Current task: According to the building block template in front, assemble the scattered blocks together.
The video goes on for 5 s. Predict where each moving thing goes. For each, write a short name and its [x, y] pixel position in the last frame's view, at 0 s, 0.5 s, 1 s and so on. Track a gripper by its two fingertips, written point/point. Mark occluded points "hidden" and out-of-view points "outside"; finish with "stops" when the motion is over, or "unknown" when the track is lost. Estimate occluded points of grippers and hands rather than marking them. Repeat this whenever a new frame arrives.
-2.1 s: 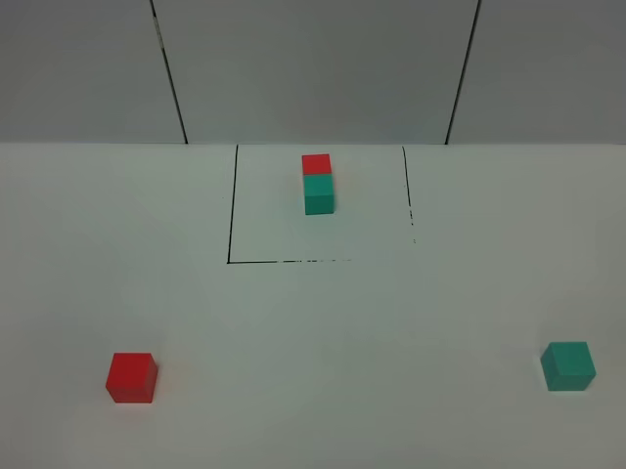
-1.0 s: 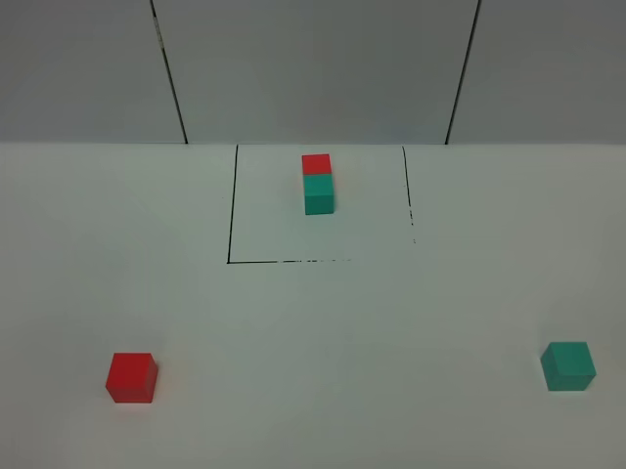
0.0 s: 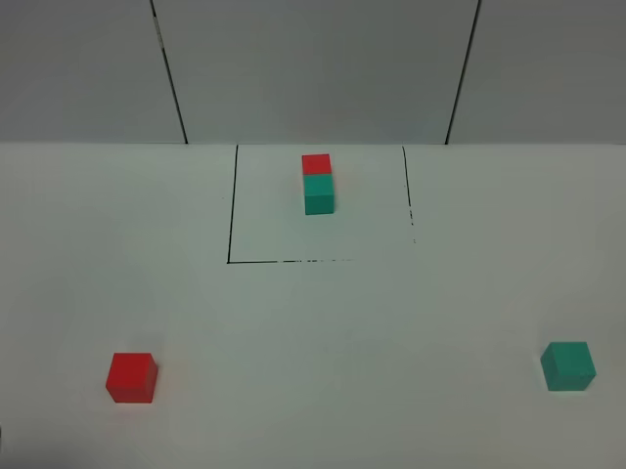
red cube: [132, 378] [132, 378] [132, 378] [132, 378] [132, 378] [131, 378] [129, 378] [149, 350] [194, 309] [297, 304] [328, 324]
left gripper: outside [0, 372]/[82, 374] [22, 371]/[112, 373] [52, 378]/[146, 380] [74, 393]/[165, 393] [90, 399]/[167, 399] [103, 399]/[157, 399] [132, 364]/[171, 369] [184, 313]/[209, 329] [294, 303]/[291, 336] [326, 323]/[320, 358]

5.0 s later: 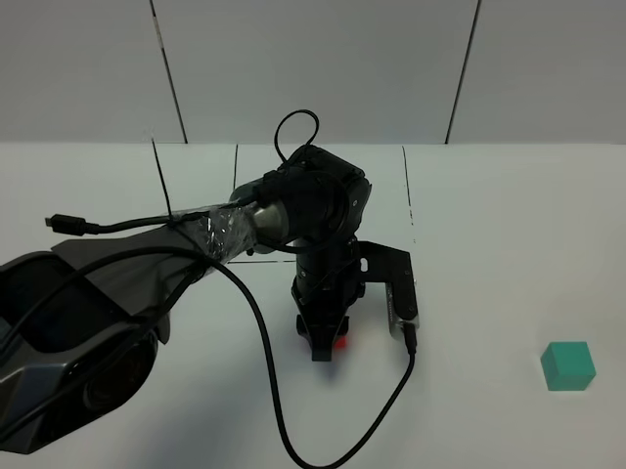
red cube: [330, 325] [339, 329] stops
left gripper: [328, 324]/[322, 360] [336, 329]/[330, 368] [338, 329]/[334, 372] [312, 293]/[320, 362] [165, 245]/[234, 283] [35, 324]/[114, 342] outside outside outside outside outside

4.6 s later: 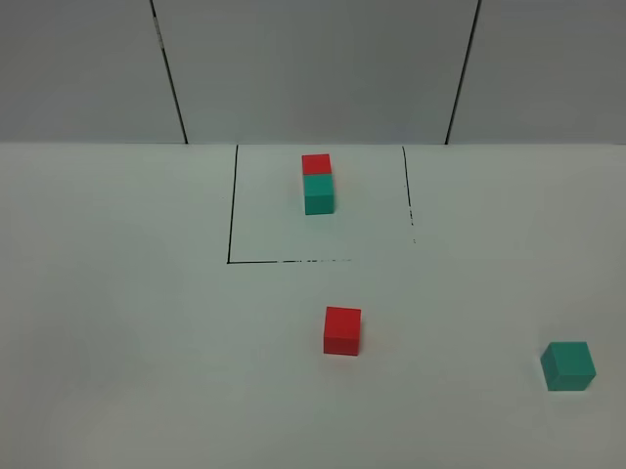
green cube: [568, 366] [568, 366] [568, 366] [568, 366] [568, 366] [568, 366] [568, 366] [570, 370] [503, 319] [443, 305] [405, 323]
right gripper: outside outside outside [553, 381]/[624, 373] [533, 381]/[615, 371] [515, 393]/[605, 382] [517, 388]/[600, 383] [548, 387]/[594, 379] [495, 358]/[514, 328] [442, 352]/[448, 312] [405, 365]/[409, 325]

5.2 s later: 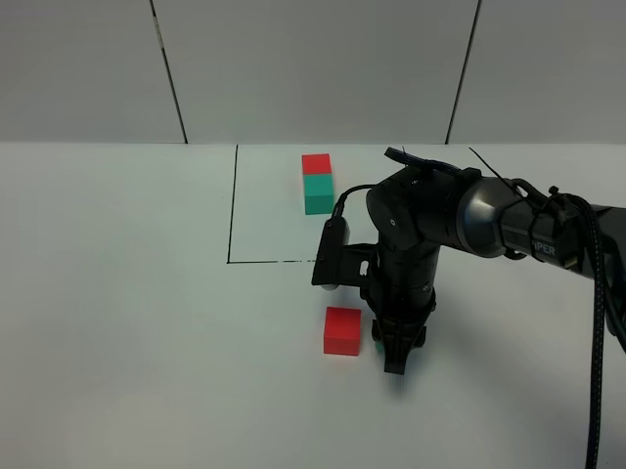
green cube: [394, 331] [391, 335] [388, 335] [386, 336] [381, 338] [379, 339] stops
right gripper: [394, 371]/[398, 331] [390, 378]/[394, 337] [388, 378]/[392, 337] [386, 379]/[390, 338] [382, 382]/[386, 340] [383, 385]/[383, 341] [389, 386]/[381, 342] [390, 387]/[381, 341] [376, 374]/[385, 316] [432, 331]/[451, 270] [541, 277]/[557, 222]

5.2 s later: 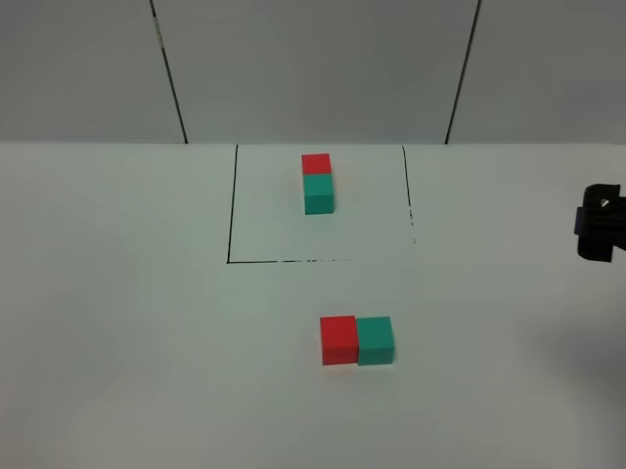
red cube: [339, 340] [339, 340] [339, 340] [339, 340] [339, 340] [339, 340] [339, 340] [338, 324] hidden hidden hidden
green cube: [376, 340] [376, 340] [376, 340] [376, 340] [376, 340] [376, 340] [376, 340] [375, 333] [347, 316] [342, 326] [338, 337]
right gripper: [585, 256]/[599, 203] [590, 311]/[583, 255] [496, 335]/[493, 273] [382, 352]/[387, 283] [369, 374]/[371, 304] [366, 381]/[365, 321] [366, 382]/[361, 338] [337, 370]/[360, 328] [324, 314]/[370, 308] [320, 325]/[364, 319] [316, 335]/[359, 330]

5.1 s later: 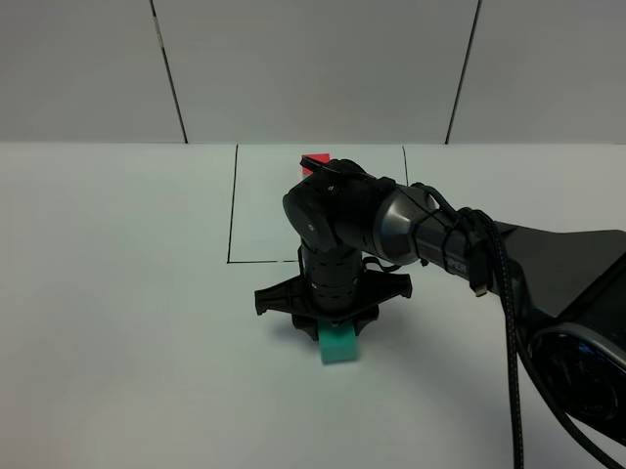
right gripper: [315, 338]/[358, 333] [314, 345]/[357, 341] [304, 348]/[365, 343] [319, 322]/[413, 318] [371, 278]/[468, 283] outside outside outside outside outside outside

